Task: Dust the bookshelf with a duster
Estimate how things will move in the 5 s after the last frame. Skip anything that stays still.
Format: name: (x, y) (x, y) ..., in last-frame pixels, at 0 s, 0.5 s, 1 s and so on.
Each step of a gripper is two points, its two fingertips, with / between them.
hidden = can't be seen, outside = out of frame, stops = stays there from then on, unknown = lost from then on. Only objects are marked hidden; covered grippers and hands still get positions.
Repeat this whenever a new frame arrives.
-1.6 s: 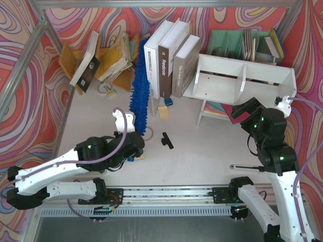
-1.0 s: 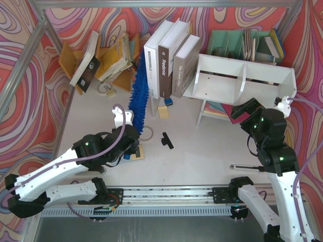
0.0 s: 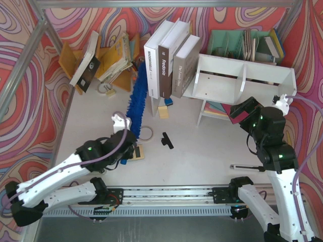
blue fluffy duster: (135, 107) (138, 108) (140, 109) (142, 109) (141, 107) (141, 105) (143, 107) (144, 110) (139, 101) (119, 88) (120, 81)
robot's left gripper: (128, 149)/(133, 150) (132, 157)/(137, 158) (133, 149)/(138, 149) (134, 154)/(139, 154) (134, 147)/(139, 147) (135, 146)/(140, 147) (135, 151)/(140, 151) (137, 154)/(141, 154) (135, 143)/(140, 143) (118, 139)/(122, 139) (123, 143)/(127, 145)
robot's right gripper: (232, 107)/(247, 118) (225, 108)/(242, 116) (225, 113)/(243, 115) (222, 121)/(239, 123) (229, 109)/(248, 113) (239, 101)/(259, 106) (237, 114)/(257, 121) (240, 113)/(259, 121) (240, 113)/(259, 121) (238, 113)/(257, 120) (237, 113)/(256, 120)

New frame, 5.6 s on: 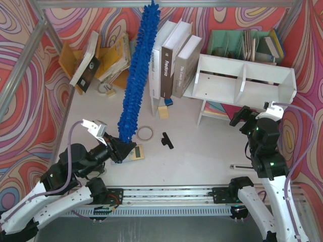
blue fluffy duster: (136, 79) (133, 86) (131, 93) (114, 69) (159, 66) (183, 76) (185, 95) (191, 89) (199, 79) (233, 84) (254, 99)
robot's left gripper: (133, 141)/(136, 143) (133, 143)/(137, 144) (134, 148)/(138, 149) (117, 128)/(122, 128) (144, 119)/(148, 121) (170, 130)/(176, 133) (167, 143)/(172, 144) (170, 137)/(176, 139) (185, 129)/(190, 130) (213, 134)/(219, 135) (225, 144)/(231, 147)
robot's right gripper: (236, 113)/(255, 120) (236, 113)/(254, 120) (235, 113)/(254, 120) (236, 108)/(255, 115) (241, 101)/(261, 109) (242, 99)/(262, 108) (242, 100)/(262, 109) (242, 102)/(261, 110) (249, 97)/(268, 106) (261, 96)/(282, 106) (267, 97)/(287, 109)

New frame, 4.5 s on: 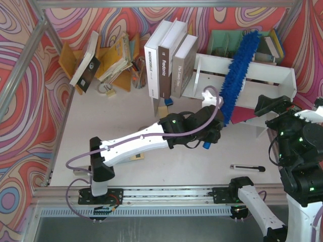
blue fluffy duster: (235, 85) (255, 99) (266, 101) (259, 109) (232, 97) (217, 102) (213, 111) (209, 120) (207, 121) (195, 118) (194, 116)
robot's left gripper: (215, 135)/(220, 136) (225, 145)/(231, 147) (233, 147)/(238, 149) (226, 157)/(231, 161) (201, 140)/(206, 143) (189, 155)/(194, 158) (188, 165)/(193, 168) (182, 166)/(187, 169) (182, 163)/(187, 166) (174, 164)/(179, 166) (171, 161)/(176, 163)
robot's right gripper: (262, 96)/(282, 106) (268, 97)/(288, 109) (275, 98)/(294, 111) (273, 99)/(293, 112) (271, 99)/(290, 112) (265, 100)/(284, 113) (263, 101)/(282, 114) (262, 101)/(281, 114) (263, 101)/(281, 113) (261, 102)/(279, 114) (258, 103)/(277, 115)

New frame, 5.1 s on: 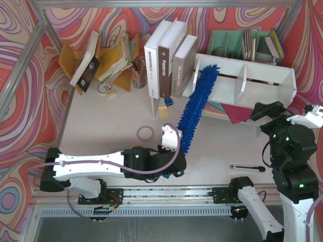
blue fluffy duster: (194, 116) (196, 107) (195, 106) (199, 108) (201, 113) (197, 116) (194, 113) (191, 110) (207, 115) (228, 97) (257, 115)
robot's left gripper: (174, 161)/(179, 163) (181, 157)/(186, 159) (176, 154)/(181, 156) (180, 157)/(185, 159) (180, 160)/(185, 162) (172, 161)/(177, 163) (184, 162)/(189, 164) (167, 156)/(173, 158) (178, 160)/(184, 162) (195, 149)/(201, 153) (216, 160)/(221, 164)
robot's right gripper: (258, 103)/(277, 115) (259, 104)/(277, 116) (259, 103)/(277, 116) (255, 105)/(274, 117) (255, 105)/(274, 117) (254, 106)/(272, 118) (254, 106)/(272, 118) (254, 106)/(272, 118) (261, 101)/(279, 113) (272, 88)/(292, 100) (279, 88)/(299, 101)

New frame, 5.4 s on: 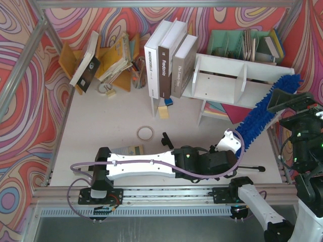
blue fluffy duster: (259, 122) (250, 120) (248, 127) (241, 130) (250, 121) (247, 115) (240, 111) (238, 114) (249, 120) (245, 122) (236, 119)
robot's left gripper: (217, 164)/(222, 168) (210, 161)/(215, 165) (211, 166)/(215, 170) (199, 169)/(204, 174) (216, 161)/(221, 165) (207, 158)/(212, 161) (206, 157)/(211, 159) (206, 158)/(211, 161) (213, 163)/(218, 167) (203, 164)/(208, 167) (210, 163)/(215, 167)
robot's right gripper: (276, 89)/(296, 102) (273, 90)/(293, 102) (272, 90)/(291, 103) (268, 92)/(288, 104) (270, 93)/(290, 106) (268, 95)/(288, 107) (267, 95)/(286, 108) stops

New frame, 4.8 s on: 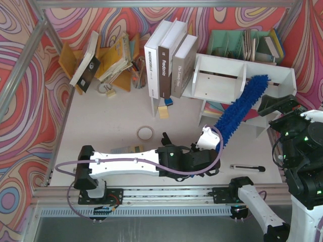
blue fluffy duster: (235, 118) (239, 121) (243, 116) (242, 112) (241, 115) (233, 108) (213, 107) (206, 117) (194, 125) (196, 143) (199, 154)
robot's left gripper: (201, 161)/(206, 165) (212, 165)/(217, 169) (202, 157)/(207, 160) (207, 156)/(212, 159) (206, 158)/(211, 161) (195, 154)/(201, 158) (182, 156)/(187, 159) (178, 160)/(183, 163) (166, 164)/(171, 167) (160, 179)/(164, 183) (158, 186)/(162, 190)
robot's right gripper: (266, 96)/(285, 108) (266, 96)/(285, 108) (265, 96)/(284, 108) (264, 96)/(284, 108) (260, 96)/(279, 107) (247, 103)/(265, 112) (247, 103)/(266, 112) (246, 102)/(265, 111) (253, 97)/(272, 106) (252, 96)/(271, 106) (251, 97)/(270, 106)

